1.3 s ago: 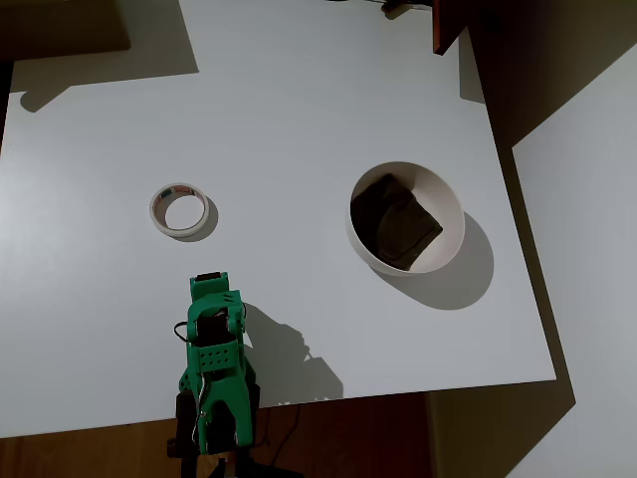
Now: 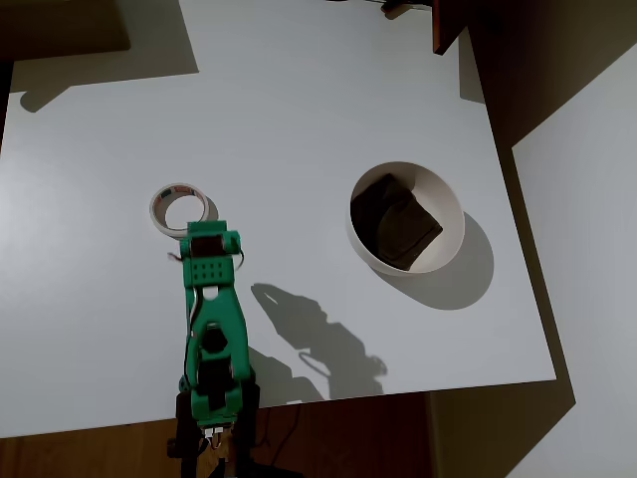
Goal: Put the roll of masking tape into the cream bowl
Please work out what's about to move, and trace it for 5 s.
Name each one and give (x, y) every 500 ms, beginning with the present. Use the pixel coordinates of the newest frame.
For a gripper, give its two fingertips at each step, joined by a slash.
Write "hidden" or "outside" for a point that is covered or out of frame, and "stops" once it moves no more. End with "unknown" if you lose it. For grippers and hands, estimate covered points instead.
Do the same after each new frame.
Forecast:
roll of masking tape: (179, 210) (179, 210) (179, 210) (182, 212) (184, 214) (185, 216) (184, 197) (238, 185) (327, 189) (407, 198) (414, 208)
gripper: (210, 248)/(210, 246) (197, 242)/(196, 216) (193, 240)/(192, 216) (193, 241)/(193, 218) (192, 247)/(192, 230) (189, 246)/(189, 242) (180, 217)/(180, 213) (227, 216)/(228, 212) (323, 208)/(326, 204) (386, 214)/(390, 211) (408, 235)/(412, 233)

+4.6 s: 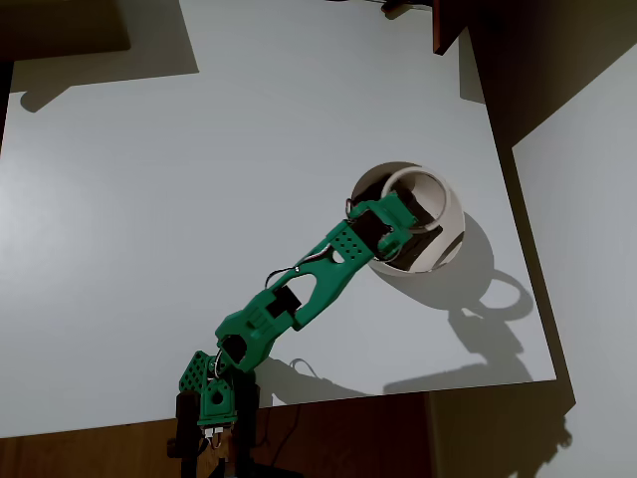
roll of masking tape: (416, 200) (413, 210) (404, 223) (399, 229) stops
gripper: (395, 217)/(399, 215) (404, 237)/(407, 235) (398, 229)/(405, 224) (392, 217)/(392, 217) (310, 170)/(310, 170) (220, 191)/(220, 191) (210, 229)/(210, 229) (206, 258)/(206, 258) (209, 278)/(209, 278) (213, 284)/(212, 283) (213, 284)/(213, 284)

